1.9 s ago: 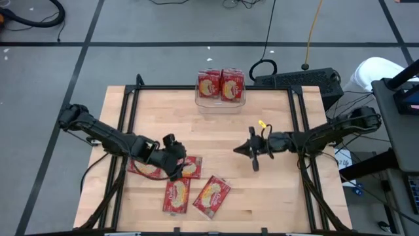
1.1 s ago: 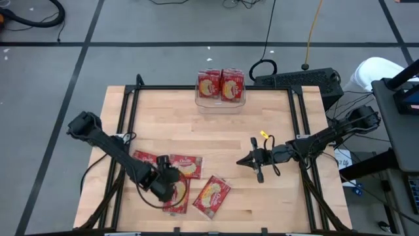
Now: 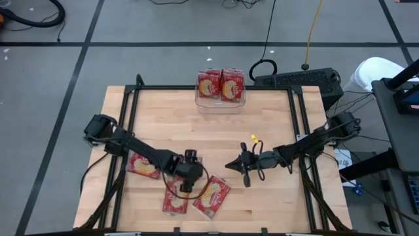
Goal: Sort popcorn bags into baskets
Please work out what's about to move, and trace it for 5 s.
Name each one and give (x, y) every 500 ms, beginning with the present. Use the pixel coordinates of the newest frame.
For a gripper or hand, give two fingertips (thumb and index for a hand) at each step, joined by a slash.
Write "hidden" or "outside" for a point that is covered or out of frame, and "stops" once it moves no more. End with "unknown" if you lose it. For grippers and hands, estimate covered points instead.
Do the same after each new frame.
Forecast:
red popcorn bag: (185, 167) (181, 163) (183, 157) (183, 156) (185, 155) (189, 154) (202, 143) (211, 138) (216, 136) stops
robot's left gripper: (199, 166)/(197, 178) (197, 145)/(198, 156) (183, 132)/(188, 141) (185, 134)/(191, 143) (186, 139)/(191, 146) (195, 144)/(195, 144) (205, 134)/(205, 134) (212, 126)/(212, 126) (211, 128)/(211, 128) (212, 132)/(212, 132) (208, 132)/(209, 140)
robot's right gripper: (225, 166)/(225, 166) (225, 166)/(225, 166) (225, 166)/(225, 166) (225, 167)/(225, 167) (225, 167)/(225, 167) (225, 162)/(225, 162) (224, 153)/(226, 149) (223, 145)/(227, 136) (223, 143)/(227, 134) (223, 140)/(224, 137) (223, 141)/(223, 140)

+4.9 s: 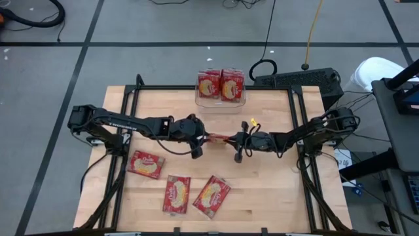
red popcorn bag: (217, 138) (217, 139) (217, 138) (217, 135) (215, 127) (204, 131) (206, 147) (206, 146) (210, 142) (217, 131) (224, 121)
robot's left gripper: (209, 135)/(210, 140) (209, 129)/(210, 142) (211, 131)/(211, 141) (212, 133)/(212, 134) (209, 124)/(209, 124) (200, 125)/(200, 125) (201, 142)/(201, 143) (201, 142)/(201, 142) (204, 140)/(204, 144) (201, 128)/(202, 136) (197, 114)/(199, 122)
robot's right gripper: (223, 140)/(223, 139) (223, 141)/(223, 141) (223, 139)/(223, 139) (223, 138)/(223, 137) (227, 132)/(229, 126) (230, 136)/(232, 130) (211, 139)/(213, 131) (208, 144)/(209, 136) (212, 143)/(213, 143) (226, 137)/(226, 137) (238, 125)/(238, 125)

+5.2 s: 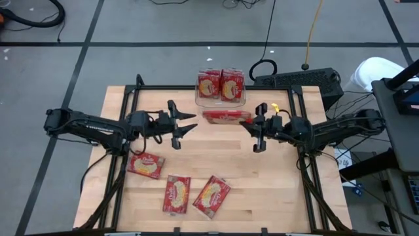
red popcorn bag: (227, 117) (226, 117) (225, 118) (222, 108) (218, 91) (213, 86) (209, 87) stops
hand on the left: outside outside outside outside outside (182, 233)/(177, 229) (181, 225)/(175, 219) (181, 223)/(175, 218) (183, 221)/(176, 216) (184, 219)/(177, 213) outside
robot's left gripper: (196, 116)/(198, 125) (207, 113)/(209, 127) (210, 118)/(210, 122) (204, 115)/(204, 116) (202, 85)/(202, 86) (207, 80)/(207, 81) (202, 81)/(202, 83) (201, 84)/(201, 85) (201, 86)/(201, 88) (203, 85)/(202, 86) (203, 81)/(203, 85)

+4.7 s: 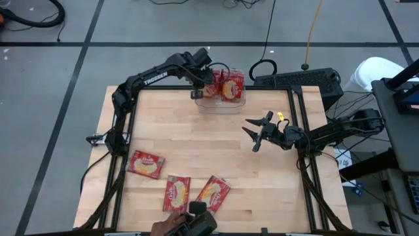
robot's left gripper: (203, 84)/(203, 86) (205, 77)/(205, 82) (206, 72)/(207, 77) (209, 90)/(209, 95) (214, 143)/(213, 149) (219, 168)/(219, 174) (218, 177)/(219, 184) (215, 185)/(216, 191) (216, 186)/(217, 192) (218, 174)/(219, 180) (215, 164)/(217, 176)
robot's right gripper: (242, 127)/(245, 120) (242, 127)/(245, 120) (242, 127)/(245, 120) (240, 136)/(242, 129) (241, 152)/(241, 146) (232, 180)/(232, 173) (230, 191)/(231, 185) (230, 193)/(230, 186) (228, 189)/(228, 185) (227, 187)/(227, 187) (224, 176)/(224, 176)

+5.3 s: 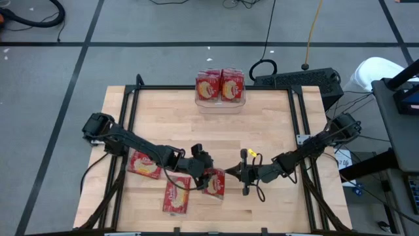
red popcorn bag: (213, 183) (218, 184) (219, 172) (216, 157) (213, 143) (214, 138) (214, 134) (218, 132) (223, 134) stops
robot's left gripper: (213, 162)/(215, 175) (212, 171)/(212, 175) (211, 168)/(211, 168) (210, 148)/(210, 148) (205, 141)/(205, 141) (206, 133)/(206, 133) (206, 130)/(206, 131) (199, 121)/(202, 128) (198, 124)/(202, 134) (207, 125)/(209, 135) (215, 131)/(217, 142)
robot's right gripper: (224, 171)/(224, 171) (224, 168)/(224, 168) (228, 162)/(228, 160) (231, 146)/(233, 139) (219, 145)/(221, 135) (216, 138)/(217, 128) (215, 134)/(216, 129) (219, 133)/(219, 132) (229, 133)/(229, 132) (232, 135)/(232, 134) (231, 136)/(231, 135)

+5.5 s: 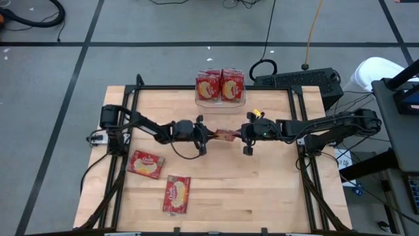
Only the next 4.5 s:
red popcorn bag: (225, 135) (225, 132) (224, 132) (224, 131) (226, 123) (228, 109) (230, 100) (232, 90) stops
robot's left gripper: (218, 135)/(218, 136) (217, 133)/(217, 134) (216, 133)/(216, 134) (216, 132)/(216, 134) (216, 130)/(217, 134) (205, 118)/(209, 128) (205, 120)/(208, 128) (205, 124)/(207, 132) stops
robot's right gripper: (232, 134)/(232, 133) (234, 129)/(235, 123) (226, 129)/(227, 119) (226, 127)/(227, 122) (228, 128)/(228, 127) (235, 107)/(235, 107) (238, 85)/(238, 85) (237, 90)/(237, 90) stops

